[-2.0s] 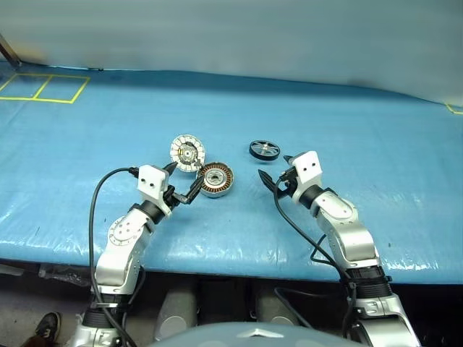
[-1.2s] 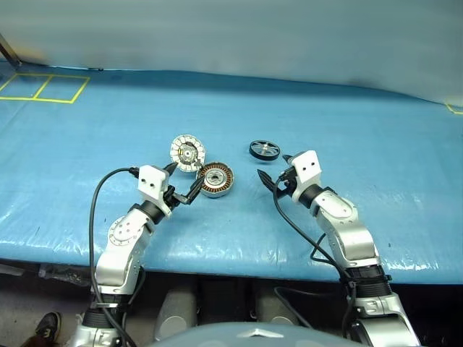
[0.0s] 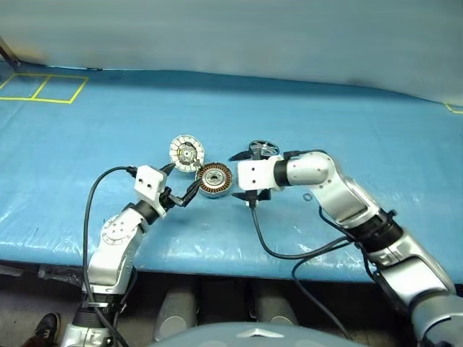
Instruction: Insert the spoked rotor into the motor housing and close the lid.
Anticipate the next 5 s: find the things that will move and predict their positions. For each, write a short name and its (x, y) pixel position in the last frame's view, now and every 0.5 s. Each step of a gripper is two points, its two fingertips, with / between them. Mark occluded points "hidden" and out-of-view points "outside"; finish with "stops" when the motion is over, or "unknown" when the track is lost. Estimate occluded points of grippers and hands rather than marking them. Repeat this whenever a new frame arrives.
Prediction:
motor housing with copper coils: (214, 180) (214, 180) (214, 180) (214, 180) (213, 181) (217, 184) (219, 192) (219, 193) (213, 197) (207, 202) (203, 205)
round silver motor lid: (187, 153) (187, 153) (187, 153) (187, 153) (186, 154) (195, 152) (208, 157) (220, 158) (211, 161) (194, 167) (182, 171)
left gripper: (175, 163)/(201, 178) (171, 175)/(198, 189) (174, 176)/(200, 189) (176, 177)/(202, 191) (176, 178)/(202, 191) (178, 177)/(204, 191) (177, 177)/(203, 191) (175, 177)/(201, 190) (169, 177)/(195, 191) (163, 179)/(189, 194) (157, 183)/(182, 200)
right gripper: (231, 194)/(229, 160) (221, 198)/(212, 179) (221, 197)/(211, 177) (224, 195)/(213, 176) (223, 195)/(215, 179) (224, 199)/(218, 183) (220, 207)/(220, 191) (213, 208)/(219, 193) (207, 212)/(212, 191) (201, 218)/(203, 186) (195, 229)/(195, 188)

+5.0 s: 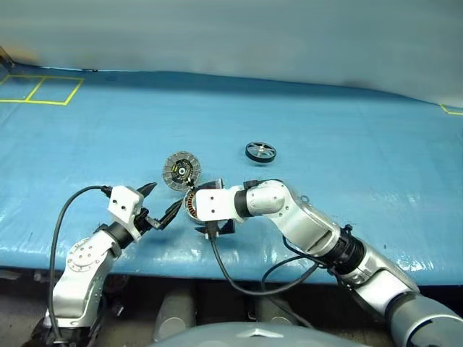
round silver motor lid: (182, 171) (182, 171) (182, 171) (185, 166) (200, 160) (197, 161) (196, 160) stops
left gripper: (157, 183)/(182, 200) (173, 190)/(198, 207) (173, 189)/(198, 206) (173, 189)/(197, 207) (170, 191)/(194, 209) (169, 192)/(192, 210) (169, 189)/(193, 206) (174, 187)/(198, 204) (176, 186)/(199, 205) stops
right gripper: (195, 229)/(195, 188) (207, 232)/(200, 197) (208, 226)/(200, 202) (205, 218)/(202, 202) (196, 214)/(201, 197) (188, 225)/(199, 197) (202, 200)/(223, 175) (239, 170)/(261, 157) (263, 181)/(278, 173) (286, 193)/(294, 190) (296, 197)/(301, 196)

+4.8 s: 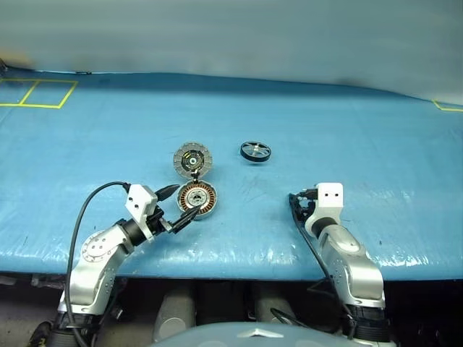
small dark ring washer: (299, 198) (299, 197) (237, 176) (214, 188) (195, 197) stops
left gripper: (179, 185)/(201, 205) (178, 187)/(200, 208) (178, 191)/(198, 213) (176, 194)/(197, 217) (174, 198)/(195, 221) (173, 199)/(194, 221) (172, 198)/(193, 221) stops
right gripper: (296, 198)/(301, 197) (297, 197)/(300, 196) (234, 179)/(241, 174) (211, 189)/(217, 184) (193, 197)/(198, 191) (192, 197)/(198, 190) (192, 197)/(198, 191) (192, 197)/(198, 188) (192, 195)/(197, 187) (191, 194)/(193, 192) (190, 195)/(192, 193)

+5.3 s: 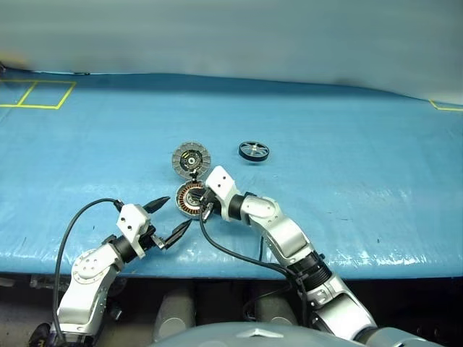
black spoked rotor: (254, 151) (254, 151) (254, 151) (253, 151) (252, 151) (250, 152) (251, 151) (250, 149) (240, 162) (224, 177) (209, 189)
right gripper: (189, 192)/(191, 190) (188, 195)/(190, 193) (207, 179)/(210, 176) (230, 163)/(233, 159) (252, 154)/(256, 147) (252, 155)/(255, 152) (253, 158)/(256, 155) (254, 158)/(256, 155) (245, 171)/(247, 168) (230, 185)/(232, 182) (216, 196)/(219, 193)

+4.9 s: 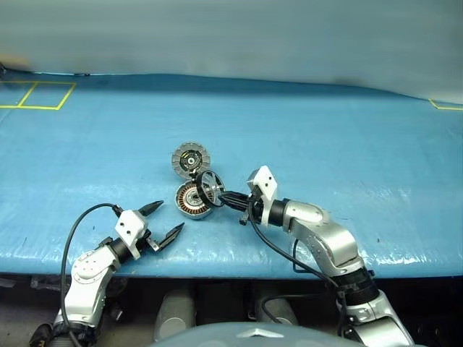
black spoked rotor: (211, 189) (203, 189) (200, 191) (195, 194) stops
left gripper: (163, 201)/(184, 223) (163, 200)/(184, 222) (163, 200)/(184, 222) (163, 200)/(184, 222) (163, 200)/(184, 222) (161, 200)/(182, 220) (159, 201)/(181, 220) (159, 200)/(182, 219) (155, 196)/(178, 215) (131, 187)/(159, 200) (132, 169)/(156, 176)
right gripper: (218, 196)/(220, 193) (211, 195)/(213, 192) (208, 197)/(210, 194) (206, 201)/(213, 191) (203, 196)/(210, 187) (192, 193)/(195, 191) (193, 192)/(195, 189) (204, 174)/(207, 172) (233, 150)/(235, 147) (223, 148)/(225, 146) (234, 154)/(236, 152)

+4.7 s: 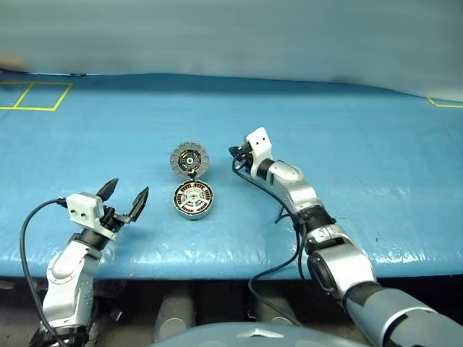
round silver motor lid: (190, 160) (190, 160) (191, 160) (192, 160) (197, 168) (201, 178) (203, 187) (202, 190) stops
left gripper: (118, 179)/(148, 187) (141, 163)/(161, 169) (164, 147)/(174, 151) (188, 135)/(189, 138) (203, 152)/(204, 156) (210, 167)/(212, 170) (207, 175)/(209, 178) (199, 180)/(201, 183) (187, 185)/(189, 188) (163, 188)/(167, 190) (159, 195)/(163, 197)
right gripper: (229, 150)/(231, 147) (238, 157)/(240, 155) (247, 164)/(249, 162) (254, 170)/(256, 168) (255, 171)/(257, 169) (255, 172)/(258, 170) (252, 171)/(255, 168) (246, 170)/(249, 168) (234, 174)/(239, 169) (202, 192)/(219, 175) (192, 203)/(210, 180)

